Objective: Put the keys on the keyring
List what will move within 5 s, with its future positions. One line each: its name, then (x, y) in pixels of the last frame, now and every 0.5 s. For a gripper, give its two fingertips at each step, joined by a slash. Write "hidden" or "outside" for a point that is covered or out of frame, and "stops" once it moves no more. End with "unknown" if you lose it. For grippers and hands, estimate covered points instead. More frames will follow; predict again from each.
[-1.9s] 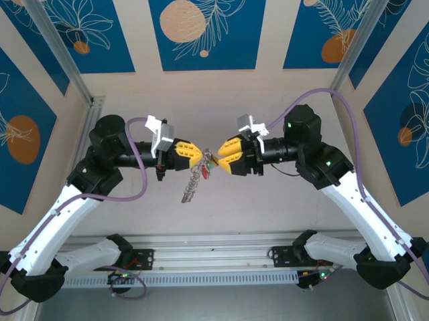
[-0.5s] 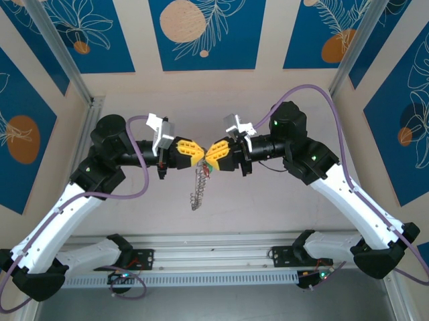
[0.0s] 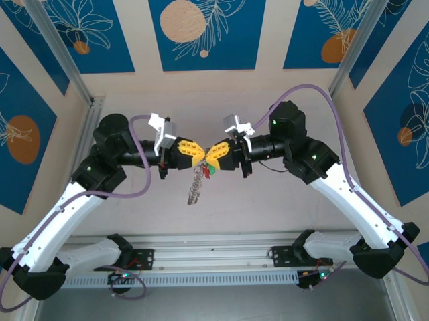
metal key organizer with rings: (198, 177) (200, 178) (202, 178) (204, 179) (206, 182) stops
robot's left gripper: (204, 154)/(204, 154) (190, 143)/(192, 157) (194, 154)/(195, 166) (202, 161)/(202, 167) (203, 166)/(203, 166) (204, 164)/(204, 165) (206, 161)/(206, 162) stops
robot's right gripper: (206, 160)/(206, 160) (208, 158)/(208, 158) (204, 165)/(204, 165) (204, 165)/(204, 165) (206, 167)/(206, 160) (220, 169)/(220, 159) (212, 167)/(212, 160) (212, 165)/(212, 165) (212, 169)/(212, 169) (212, 171)/(212, 170) (215, 170)/(214, 166)

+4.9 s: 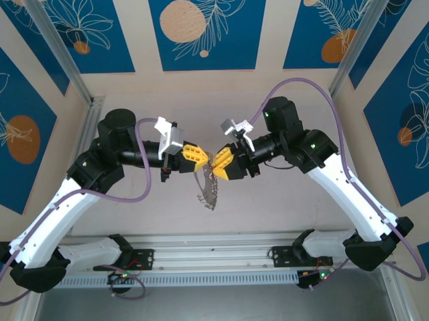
key with yellow tag: hidden (219, 160) hidden (214, 162) (213, 162) (211, 163) (209, 164) (208, 164) (209, 163) (213, 160) (214, 164)
robot's left gripper: (207, 160)/(207, 160) (207, 159)/(207, 160) (207, 160)/(207, 160) (208, 159)/(208, 160) (207, 158)/(207, 160) (197, 151)/(198, 167) (200, 154)/(201, 166) (203, 156)/(204, 165) (203, 162)/(203, 162) (204, 160)/(204, 161) (205, 158)/(205, 159)
robot's right gripper: (214, 173)/(212, 168) (221, 169)/(219, 162) (216, 169)/(214, 161) (211, 164)/(211, 161) (211, 161)/(211, 161) (209, 162)/(209, 162) (206, 163)/(206, 163) (206, 163)/(206, 163) (206, 164)/(206, 163) (211, 172)/(211, 162) (214, 171)/(213, 165)

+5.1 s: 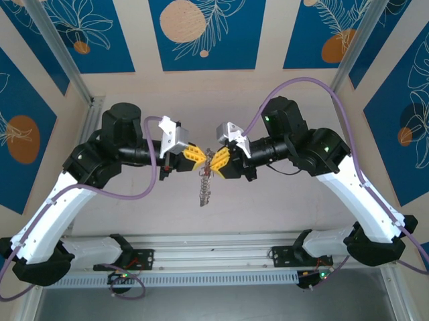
key with green tag: (212, 172) (212, 169) (212, 170) (212, 170) (211, 171) (211, 172) (208, 169) (214, 168) hidden (216, 167) (216, 163)
key with yellow tag: (213, 165) (213, 162) (214, 162) (213, 162) (212, 162) (210, 165) (209, 163) (218, 161) (215, 158) stops
robot's left gripper: (205, 159)/(205, 159) (204, 160)/(204, 160) (204, 160)/(204, 160) (204, 160)/(204, 160) (204, 160)/(204, 160) (204, 160)/(204, 160) (204, 159)/(204, 159) (204, 155)/(204, 156) (208, 152)/(208, 153) (208, 152)/(208, 153) (201, 142)/(202, 158)
robot's right gripper: (212, 169)/(212, 166) (212, 163)/(212, 163) (212, 164)/(212, 158) (212, 163)/(212, 163) (211, 163)/(211, 163) (209, 165)/(209, 165) (207, 165)/(207, 162) (225, 173)/(225, 160) (211, 163)/(211, 156) (210, 158)/(210, 158) (212, 150)/(212, 150)

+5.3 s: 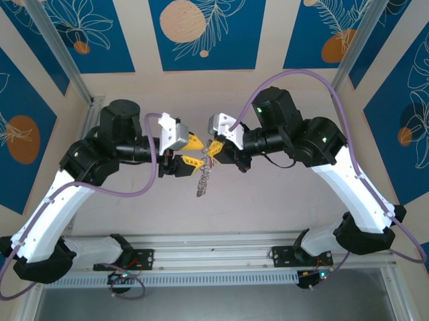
metal key organizer with rings: (204, 170) (206, 173) (206, 175) (207, 177) (210, 176) (210, 175) (208, 180) (204, 182) (206, 178) (208, 180) (209, 182)
key with red tag: (211, 162) (211, 165) (211, 167) stops
key with green tag: (215, 161) (214, 163) (214, 165) (215, 168) (217, 166) (218, 168) (216, 173) hidden hidden hidden hidden
robot's left gripper: (203, 147)/(203, 163) (205, 148)/(206, 161) (207, 153)/(207, 159) (208, 156)/(208, 156) stops
robot's right gripper: (209, 154)/(209, 154) (209, 157)/(209, 157) (209, 159)/(209, 159) (211, 161)/(211, 158) (222, 169)/(222, 161) (216, 164)/(216, 163) (213, 169)/(213, 169) (210, 168)/(210, 168) (211, 169)/(211, 169) (215, 170)/(214, 165) (217, 169)/(216, 161)

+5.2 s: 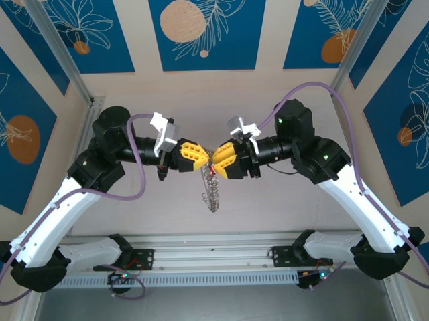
metal key organizer with rings: (210, 183) (206, 182) (206, 180) (209, 183) (206, 182) (204, 180) (203, 179) (210, 178) (212, 175) (212, 173) (209, 177)
key with green tag: hidden hidden (215, 169) hidden (214, 172) (214, 169) (214, 166) (219, 168) (222, 164) (221, 164) (219, 167)
robot's left gripper: (207, 158)/(207, 159) (207, 159)/(207, 160) (207, 159)/(207, 160) (207, 160)/(207, 160) (207, 160)/(207, 160) (207, 158)/(207, 158) (209, 156)/(209, 157) (210, 154)/(209, 155) (206, 148)/(206, 156) (203, 148)/(203, 155) (208, 151)/(208, 155)
robot's right gripper: (213, 169)/(212, 161) (213, 168)/(212, 161) (218, 167)/(217, 161) (211, 169)/(210, 165) (210, 167)/(210, 167) (214, 169)/(212, 162) (221, 165)/(220, 157) (212, 159)/(212, 158) (215, 153)/(215, 152) (215, 155)/(215, 155) (212, 159)/(212, 158)

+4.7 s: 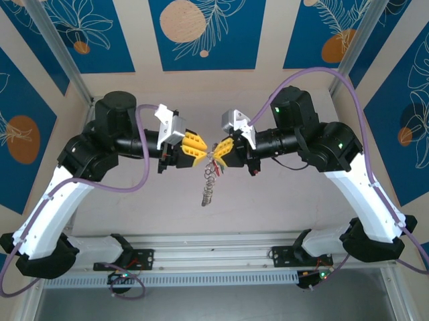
key with red tag: (217, 169) (214, 170) (214, 170) (214, 170) (215, 171) (215, 171) (215, 168) (217, 164) (219, 162) (222, 159) (221, 155)
robot's left gripper: (206, 148)/(206, 155) (211, 151)/(210, 156) (211, 154)/(210, 156) stops
robot's right gripper: (214, 157)/(214, 156) (210, 159)/(210, 159) (211, 159)/(211, 159) (211, 158)/(211, 158) (211, 159)/(211, 159) (217, 164)/(217, 153) (217, 172)/(218, 165) (214, 170)/(214, 163) (213, 166)/(213, 166) (224, 161)/(224, 161) (220, 152)/(220, 151)

